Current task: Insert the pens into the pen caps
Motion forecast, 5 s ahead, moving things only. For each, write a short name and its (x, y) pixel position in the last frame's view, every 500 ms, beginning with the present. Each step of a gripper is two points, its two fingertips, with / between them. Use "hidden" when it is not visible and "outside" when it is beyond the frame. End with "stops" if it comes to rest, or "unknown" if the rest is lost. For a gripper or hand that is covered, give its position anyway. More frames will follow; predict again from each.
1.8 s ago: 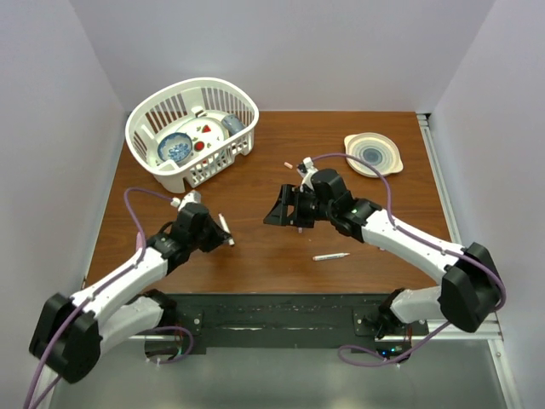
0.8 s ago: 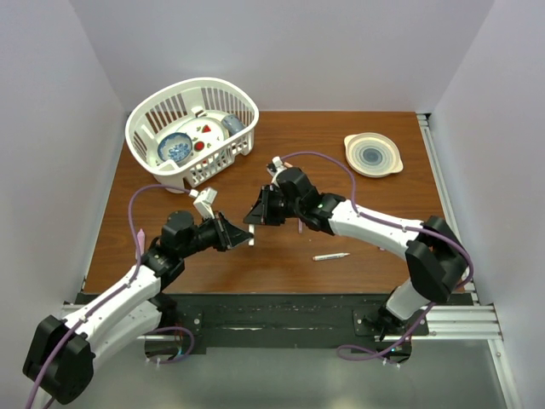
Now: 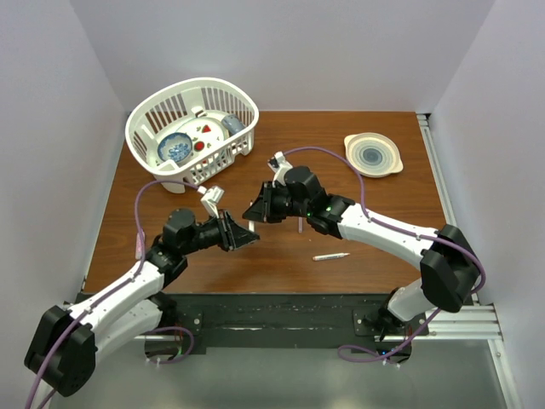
white marker pen with black tip: (251, 219) (240, 206) (225, 205) (214, 203) (209, 202) (208, 202) (209, 202) (220, 205) (237, 212) (248, 216) (250, 216)
small black pen cap: hidden (278, 219) (278, 219) hidden hidden hidden hidden hidden hidden (257, 183) (252, 184)
robot's left gripper: (257, 236)/(259, 236) (247, 223)/(249, 224) (227, 221)/(230, 222) (218, 216)/(221, 217) (215, 214)/(218, 215) (215, 214)/(218, 215) (213, 213)/(216, 214) (229, 222)/(232, 223) (250, 237)/(252, 238) (255, 234)/(257, 235) (256, 235)/(257, 236)
robot's right gripper: (244, 216)/(246, 216) (250, 209)/(261, 204) (270, 202)/(278, 190) (280, 221)/(282, 205) (279, 224)/(280, 213) (277, 220)/(277, 214) (275, 220)/(275, 219) (282, 220)/(282, 220) (270, 181)/(271, 181) (258, 182)/(258, 182) (254, 182)/(254, 182)

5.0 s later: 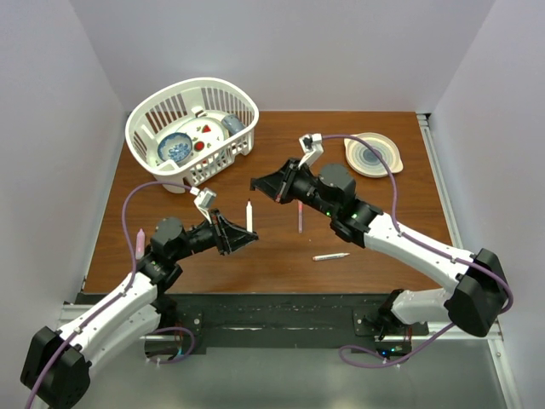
white marker pen with black tip: (250, 216) (249, 216) (245, 216) (227, 207) (237, 209) (244, 210) (247, 206) (256, 197) (264, 189) stops
small black pen cap: (252, 184) (241, 192) hidden hidden hidden hidden hidden hidden hidden hidden hidden
robot's left gripper: (256, 235)/(257, 236) (256, 235)/(257, 236) (251, 234)/(253, 235) (224, 220)/(227, 220) (244, 227)/(247, 228) (250, 226)/(251, 228) (251, 225)/(252, 227) (240, 216)/(250, 220) (188, 221)/(201, 206) (156, 245)/(161, 228) (149, 252)/(149, 235)
robot's right gripper: (254, 182)/(254, 181) (250, 188)/(250, 188) (256, 195)/(256, 195) (257, 198)/(270, 196) (236, 207)/(244, 205) (232, 215)/(237, 214) (238, 217)/(240, 215) (243, 212)/(243, 212) (261, 191)/(262, 191) (263, 197)/(265, 197) (260, 193)/(262, 192)

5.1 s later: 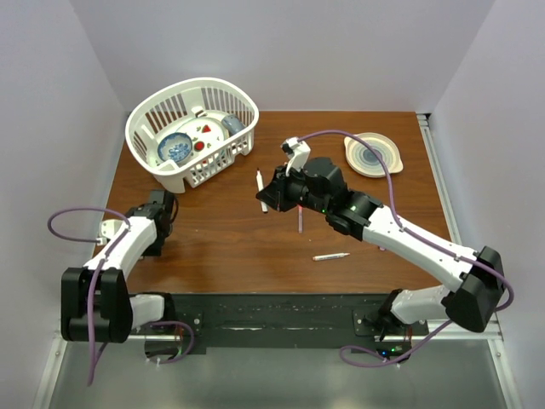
white marker pen with black tip: (261, 191) (261, 192) (261, 192) (265, 190) (270, 189) (288, 195) (305, 201) (334, 201) (357, 203) (364, 205) (367, 207)
robot's left gripper: (148, 251)/(147, 234) (148, 251)/(148, 235) (148, 255)/(149, 239) (148, 250)/(149, 244) (158, 245)/(158, 245) (204, 247)/(204, 247) (225, 223)/(235, 218) (279, 270)/(295, 273) (290, 292)/(307, 294) (289, 299)/(303, 302) (292, 301)/(297, 301)
robot's right gripper: (259, 194)/(261, 194) (259, 196)/(261, 195) (259, 196)/(261, 195) (260, 195)/(262, 194) (268, 193)/(269, 192) (286, 200)/(287, 199) (302, 205)/(304, 204) (328, 198)/(330, 197) (351, 204)/(353, 203) (356, 204)/(357, 204) (360, 206)/(361, 205)

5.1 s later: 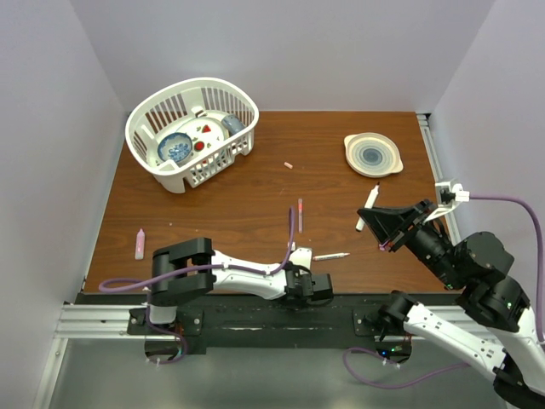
white marker pen with black tip: (368, 207) (365, 207) (369, 208) (378, 212) (388, 219) (389, 221) (396, 224) (404, 227) (404, 227) (398, 225) (389, 223)
robot's left gripper: (292, 300)/(294, 301) (288, 300)/(303, 302) (292, 299)/(306, 300) (291, 299)/(303, 299) (294, 299)/(297, 299) (285, 300)/(298, 299) (283, 296)/(299, 295) (289, 296)/(299, 295) (290, 296)/(299, 295) (293, 295)/(302, 294) (271, 257)/(281, 258)
robot's right gripper: (359, 206)/(361, 206) (355, 207)/(357, 206) (359, 208)/(360, 207) (367, 211)/(369, 210) (379, 218)/(381, 217) (379, 220)/(381, 219) (382, 221)/(383, 219) (393, 224)/(394, 223) (399, 226)/(400, 225) (397, 225)/(398, 223) (379, 221)/(381, 220)

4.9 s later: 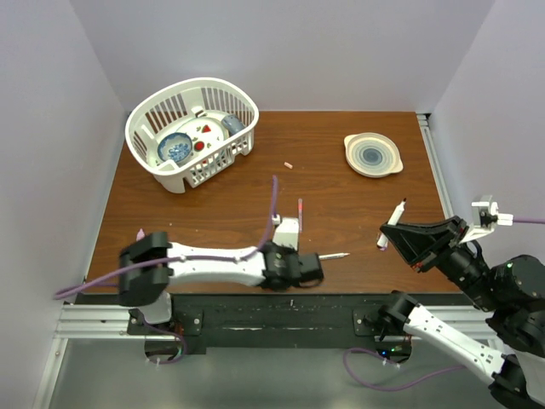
white marker pen with black tip: (392, 223) (371, 217) (369, 217) (372, 216) (373, 218) (374, 219) (376, 220) (369, 222) (338, 230) (303, 244) (297, 245)
small black pen cap: hidden hidden hidden (267, 239) (267, 239) (267, 239) (267, 239) hidden hidden (285, 218) (290, 210)
robot's left gripper: (277, 265)/(286, 266) (260, 230)/(269, 233) (265, 232)/(272, 237) (257, 224)/(277, 237) (255, 231)/(274, 225) (263, 238)/(277, 229) (261, 240)/(272, 233) (262, 242)/(268, 239) (262, 240)/(262, 240) (284, 219)/(284, 219) (291, 212)/(291, 212)
robot's right gripper: (381, 222)/(383, 220) (362, 217)/(364, 216) (359, 217)/(361, 216) (362, 217)/(364, 215) (360, 218)/(362, 217) (364, 219)/(365, 218) (367, 219)/(368, 218) (366, 220)/(367, 219) (347, 225)/(349, 224) (298, 248)/(300, 248) (292, 249)/(293, 248)

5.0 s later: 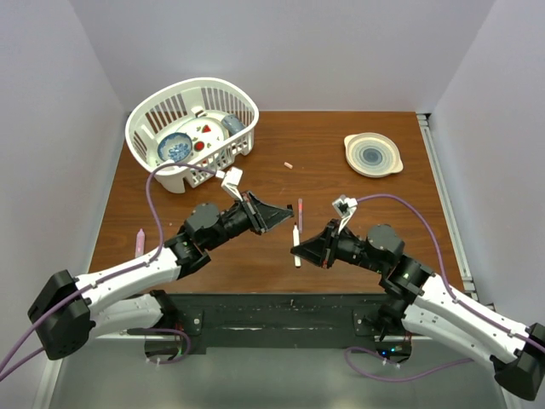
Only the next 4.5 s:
robot's left gripper: (291, 211)/(291, 211) (289, 210)/(289, 210) (287, 214)/(287, 214) (288, 215)/(288, 215) (290, 217)/(290, 217) (291, 219)/(291, 219) (289, 221)/(290, 221) (287, 226)/(297, 233) (287, 205)/(297, 213) (296, 209)/(296, 210)
robot's right gripper: (292, 249)/(293, 248) (289, 250)/(290, 249) (288, 248)/(289, 247) (287, 247)/(287, 246) (287, 247)/(287, 246) (288, 241)/(289, 241) (287, 242)/(288, 241) (288, 235)/(289, 234) (288, 244)/(289, 242) (289, 245)/(290, 244)

